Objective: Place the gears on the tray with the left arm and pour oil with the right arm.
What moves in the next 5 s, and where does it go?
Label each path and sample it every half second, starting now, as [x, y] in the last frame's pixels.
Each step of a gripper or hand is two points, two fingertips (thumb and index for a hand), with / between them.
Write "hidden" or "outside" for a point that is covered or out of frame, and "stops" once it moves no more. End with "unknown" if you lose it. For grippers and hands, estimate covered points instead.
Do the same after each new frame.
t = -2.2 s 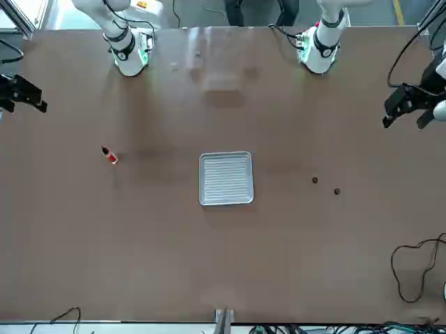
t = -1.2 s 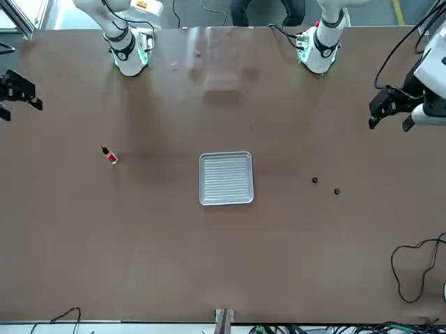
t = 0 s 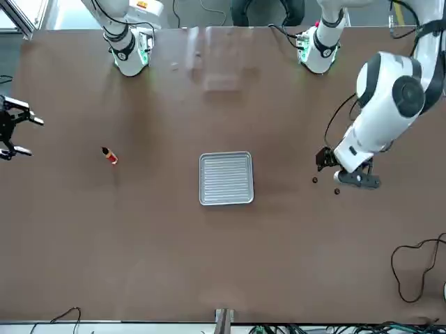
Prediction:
left gripper: [43, 123]/[31, 153] [54, 129]/[47, 160] [74, 133]/[69, 162] [90, 137]/[87, 163] [99, 138]/[97, 162] [105, 141]/[102, 163] [109, 143]/[107, 164] [112, 145]/[110, 163] [113, 147]/[111, 162] [112, 149]/[110, 161] [113, 151]/[111, 160]
right gripper: [319, 170]/[318, 161] [314, 180]/[311, 171] [307, 182]/[307, 174] [304, 180]/[304, 172] [304, 179]/[303, 171] [308, 180]/[308, 172] [310, 181]/[310, 173] [311, 181]/[311, 174] stops

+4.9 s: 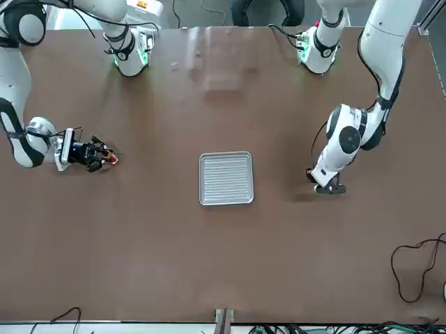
small oil bottle with red label: [110, 156] [109, 157] [108, 161] [103, 166] [105, 166] [107, 167] [109, 167] [120, 165] [131, 164] [142, 163] [150, 162]
left gripper: [113, 151]/[111, 160] [111, 152]/[109, 161] [110, 156]/[108, 165] [105, 161]/[103, 170] [106, 161]/[105, 171] [108, 161]/[107, 171] [111, 161]/[110, 171] [121, 159]/[121, 169] [132, 158]/[133, 168] [143, 157]/[144, 167] [149, 154]/[151, 165]
right gripper: [312, 182]/[312, 177] [304, 181]/[303, 176] [270, 175]/[270, 170] [245, 171]/[245, 167] [228, 171]/[228, 166] [224, 178]/[224, 173] [224, 179]/[224, 174] [229, 191]/[230, 181] [257, 202]/[258, 193] [296, 209]/[296, 199] [333, 206]/[333, 195]

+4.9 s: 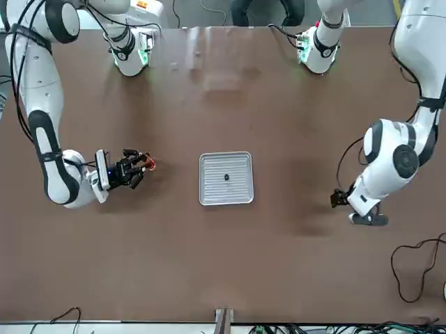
small oil bottle with red label: [149, 162] [153, 162] [157, 160] [160, 159] [164, 159] [166, 155] [167, 150] [167, 145] [168, 146] [169, 148] [171, 148]
left gripper: [148, 154]/[151, 166] [152, 153]/[154, 165] [155, 152]/[157, 163] [159, 151]/[161, 161] [163, 150]/[166, 161] [164, 148]/[167, 158] [166, 142]/[169, 152] [166, 138]/[169, 148] [167, 138]/[170, 149] stops
right gripper: [333, 207]/[333, 197] [333, 199]/[333, 189] [331, 193]/[331, 184] [330, 190]/[330, 181] [334, 192]/[334, 184] [335, 192]/[335, 186] [336, 193]/[336, 188] [328, 196]/[328, 190] [275, 187]/[274, 181] [237, 176]/[237, 171] [227, 174]/[227, 170]

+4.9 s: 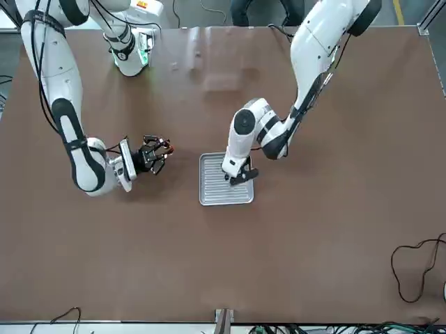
small oil bottle with red label: [170, 148] [174, 148] [178, 148] [183, 149] [194, 148] [204, 146] [206, 145] [211, 143] [215, 141] stops
left gripper: [169, 141]/[171, 151] [174, 141]/[177, 152] [179, 142]/[181, 153] [184, 143]/[187, 154] [195, 143]/[197, 154] [206, 143]/[207, 152] [209, 144]/[210, 152] [214, 142]/[214, 149] [218, 140]/[218, 147] [220, 142]/[220, 147] [221, 144]/[221, 148]
right gripper: [227, 174]/[227, 169] [228, 177]/[228, 172] [225, 181]/[225, 174] [233, 193]/[234, 184] [271, 207]/[271, 197] [312, 209]/[311, 199] [353, 195]/[351, 183] [376, 177]/[375, 165] [390, 160]/[391, 147] [393, 151]/[394, 137] [389, 146]/[390, 133]

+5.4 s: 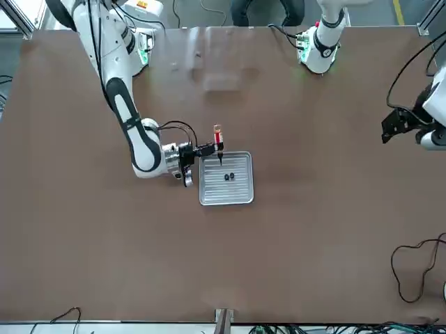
small oil bottle with red label: [219, 143] [220, 143] [221, 143] [208, 147] [191, 152] [175, 158] [154, 161] [133, 163] [120, 165] [110, 162] [109, 157]
left gripper: [222, 145]/[222, 148] [224, 145]/[223, 149] [225, 146]/[224, 149] [212, 150]/[211, 153] [195, 155]/[195, 159] [179, 160]/[178, 164] [158, 161]/[157, 167] [136, 161]/[135, 169] [123, 161]/[124, 171] [113, 158]/[114, 169] [112, 152]/[113, 163]

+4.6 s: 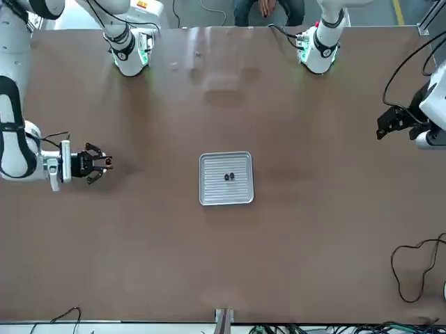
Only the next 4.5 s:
small oil bottle with red label: [108, 161] [109, 156] [110, 153] [112, 151] stops
left gripper: [111, 157]/[112, 168] [112, 151]/[113, 161] [113, 147]/[114, 156] [113, 146]/[114, 155] [115, 146]/[115, 156] [116, 146]/[115, 157] [116, 145]/[115, 158] [114, 136]/[113, 161] [103, 133]/[102, 160] [92, 129]/[91, 158]
hand on the left: [265, 10]/[263, 17] [265, 14]/[263, 21] [263, 20]/[260, 26] [264, 18]/[262, 24] [263, 21]/[261, 26] stops
hand on the right: [268, 10]/[268, 16] [267, 11]/[267, 18] [265, 19]/[265, 25] [264, 16]/[265, 23] [263, 18]/[263, 25] stops

